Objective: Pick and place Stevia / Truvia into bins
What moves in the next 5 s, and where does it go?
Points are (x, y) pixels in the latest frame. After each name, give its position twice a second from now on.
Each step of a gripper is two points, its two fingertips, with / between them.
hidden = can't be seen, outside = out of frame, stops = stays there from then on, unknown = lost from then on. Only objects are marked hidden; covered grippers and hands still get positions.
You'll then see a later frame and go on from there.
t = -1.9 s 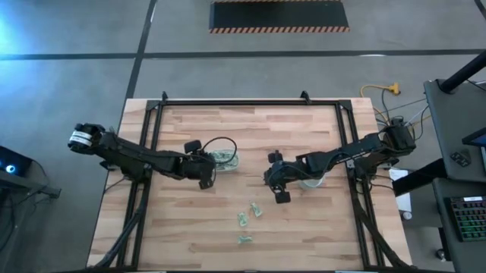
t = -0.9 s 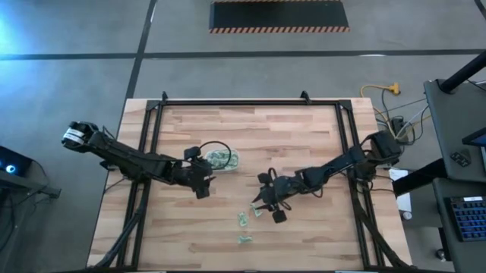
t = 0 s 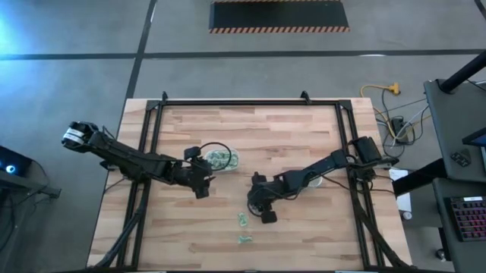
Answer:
green sweetener packet: (256, 209) hidden (235, 161) (234, 160) (234, 160) hidden hidden hidden hidden (232, 160) (232, 160)
robot's left gripper: (213, 165)/(215, 175) (211, 167)/(213, 176) (204, 171)/(205, 181) (203, 171)/(205, 181) (203, 171)/(204, 181) (203, 171)/(205, 181) (203, 171)/(205, 181) (203, 172)/(205, 182) (204, 172)/(206, 182) (204, 172)/(206, 182) (219, 183)/(218, 194)
robot's right gripper: (253, 208)/(252, 204) (249, 205)/(248, 204) (232, 164)/(232, 164) (231, 156)/(231, 156) (231, 156)/(231, 155) (232, 154)/(232, 154) (229, 155)/(229, 148) (231, 161)/(231, 155) (231, 163)/(231, 157) (230, 162)/(230, 154) (245, 169)/(244, 161)

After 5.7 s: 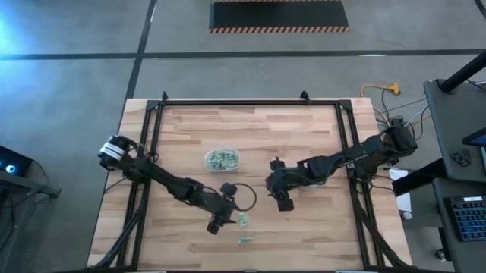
green sweetener packet: (242, 219) (239, 212) (236, 205) hidden (223, 161) stops
robot's left gripper: (240, 210)/(236, 220) (241, 214)/(237, 221) (239, 211)/(238, 211) (224, 169)/(224, 170) (220, 151)/(220, 152) (221, 152)/(222, 157) (214, 158)/(216, 168) (206, 177)/(208, 187) stops
robot's right gripper: (267, 194)/(266, 187) (267, 194)/(266, 187) (267, 194)/(266, 188) (265, 195)/(263, 189) (264, 196)/(263, 190) (264, 195)/(263, 190) (256, 212)/(254, 207) (246, 235)/(243, 230) (245, 242)/(242, 237) (246, 239)/(243, 234) (245, 237)/(245, 237)

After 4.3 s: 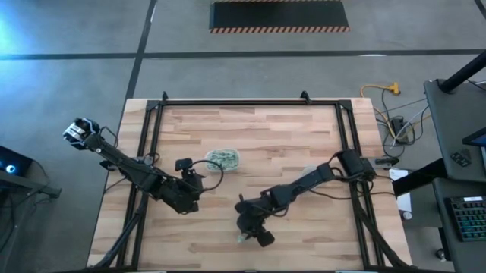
green sweetener packet: (244, 238) (243, 237) (243, 236) hidden (229, 159) stops
robot's left gripper: (205, 177)/(207, 187) (205, 177)/(207, 187) (205, 177)/(207, 187) (205, 177)/(207, 187) (204, 177)/(206, 187) (204, 177)/(205, 187) (204, 177)/(206, 187) (204, 177)/(206, 187) (205, 177)/(207, 187) (207, 150)/(212, 159) (214, 146)/(216, 157)
robot's right gripper: (246, 239)/(243, 234) (246, 238)/(244, 235) (246, 236)/(246, 236) (234, 202)/(234, 202) (228, 164)/(228, 164) (228, 162)/(228, 162) (228, 162)/(228, 162) (230, 160)/(229, 159) (226, 163)/(226, 157) (241, 160)/(240, 153) (271, 157)/(271, 150)

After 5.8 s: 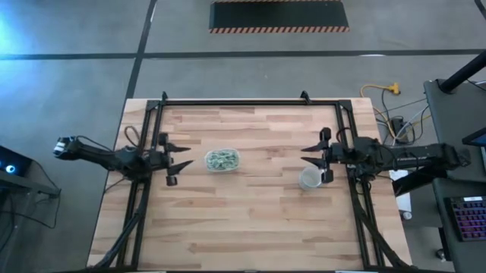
robot's left gripper: (192, 150)/(194, 160) (186, 151)/(187, 162) (186, 152)/(187, 162) (188, 148)/(189, 159) (192, 158)/(191, 168) stops
robot's right gripper: (301, 157)/(301, 151) (305, 162)/(304, 156) (309, 160)/(309, 155) (309, 162)/(308, 157) (307, 163)/(307, 158) (307, 166)/(306, 161) (310, 169)/(309, 165) stops

